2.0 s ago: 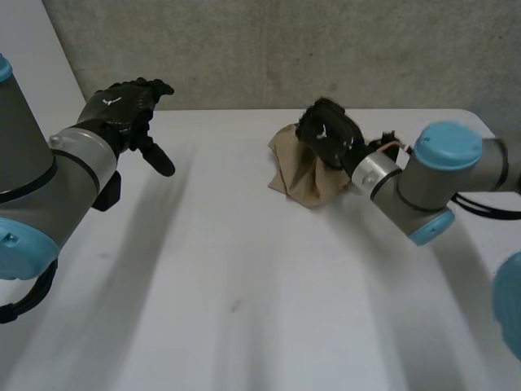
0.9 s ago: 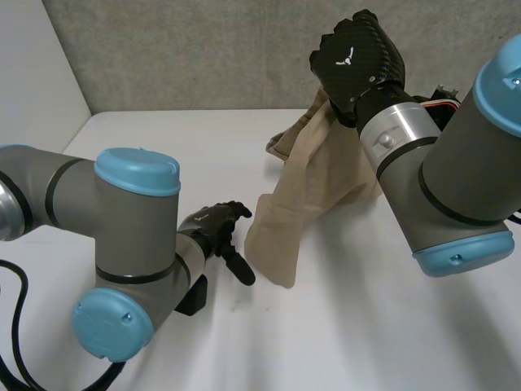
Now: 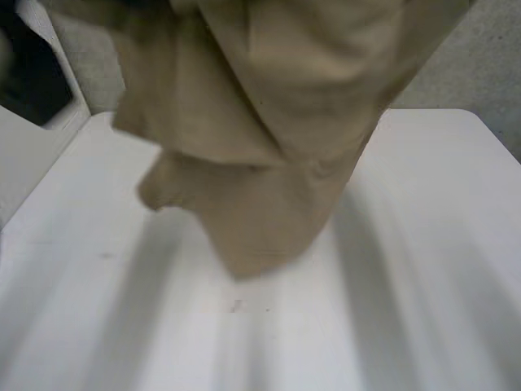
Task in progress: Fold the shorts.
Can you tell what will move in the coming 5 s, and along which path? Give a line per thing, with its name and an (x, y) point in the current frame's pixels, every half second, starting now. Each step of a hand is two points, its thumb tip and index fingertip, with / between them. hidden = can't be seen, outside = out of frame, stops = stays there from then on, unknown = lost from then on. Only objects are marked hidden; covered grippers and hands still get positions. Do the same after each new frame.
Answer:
khaki shorts: (275, 110) (265, 228) (257, 204) (268, 227) (268, 230) (273, 228) (298, 206) (322, 184) (320, 206) (316, 219) (314, 217)
left robot hand: outside (200, 140)/(211, 102) (186, 125)/(182, 51) (208, 187)/(214, 110) (224, 232)/(235, 163) (198, 204)/(205, 160) (189, 150)/(197, 111) (179, 96)/(189, 63) (203, 116)/(210, 56) (207, 181)/(218, 110) (205, 221)/(218, 156)
right robot hand: outside (373, 143)/(350, 95) (323, 133)/(309, 68) (370, 184)/(343, 122) (374, 201)/(347, 139) (374, 185)/(349, 133) (411, 123)/(398, 78) (448, 60)/(448, 23) (412, 103)/(412, 43) (401, 192)/(380, 123) (407, 238)/(379, 180)

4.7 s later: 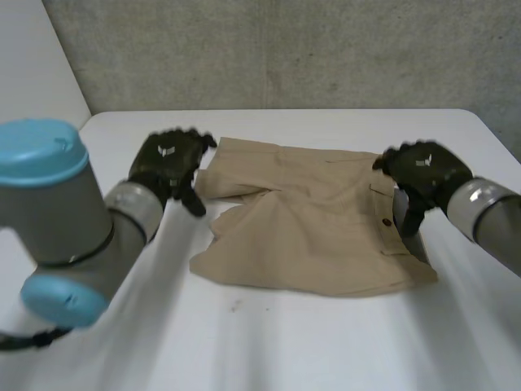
khaki shorts: (316, 219) (313, 215) (310, 212) (308, 208) (307, 212) (300, 256) (301, 258) (301, 229) (303, 221) (310, 226) (322, 232)
left robot hand: (201, 213)/(215, 144) (207, 225)/(220, 165) (214, 237)/(226, 185) (220, 249)/(231, 205) (193, 242)/(206, 209) (150, 325)/(177, 276) (181, 257)/(201, 221) (208, 184)/(226, 148) (212, 189)/(237, 133) (202, 221)/(226, 155) (186, 227)/(207, 150)
right robot hand: (407, 233)/(375, 166) (408, 242)/(382, 189) (408, 250)/(389, 212) (409, 259)/(396, 235) (414, 264)/(400, 239) (446, 297)/(417, 263) (434, 262)/(409, 230) (404, 209)/(391, 175) (405, 213)/(390, 158) (420, 242)/(411, 200) (405, 221)/(388, 190)

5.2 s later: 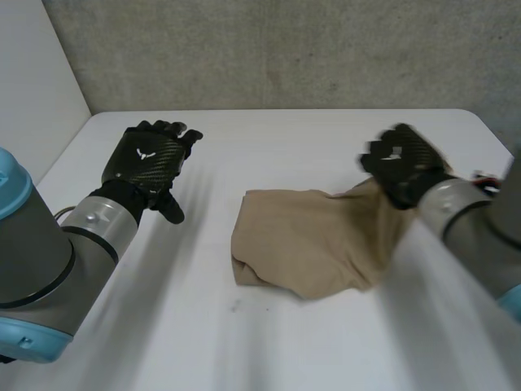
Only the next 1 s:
khaki shorts: (327, 235) (308, 244) (289, 253)
left robot hand: (179, 219)/(200, 135) (209, 252)/(223, 174) (240, 285)/(246, 212)
right robot hand: (391, 200)/(366, 165) (359, 232)/(335, 187) (327, 264)/(304, 209)

